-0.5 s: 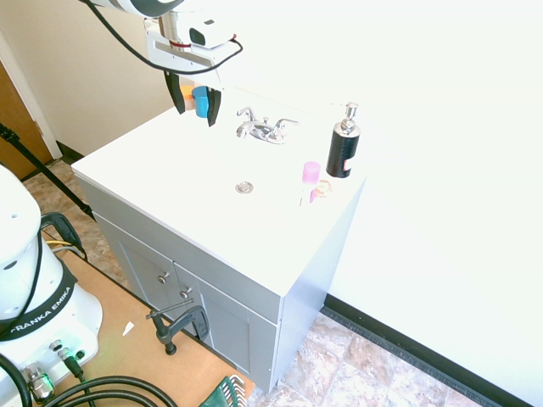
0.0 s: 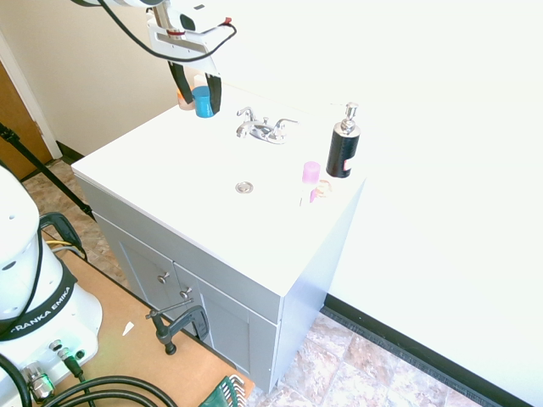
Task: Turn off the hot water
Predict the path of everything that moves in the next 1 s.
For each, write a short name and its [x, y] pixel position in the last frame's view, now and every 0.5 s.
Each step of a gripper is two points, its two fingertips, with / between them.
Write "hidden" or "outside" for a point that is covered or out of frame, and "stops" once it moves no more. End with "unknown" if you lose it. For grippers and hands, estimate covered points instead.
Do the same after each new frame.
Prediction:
robot gripper: [189, 103]/[215, 113] [233, 107]/[251, 113] [248, 114]/[265, 118]

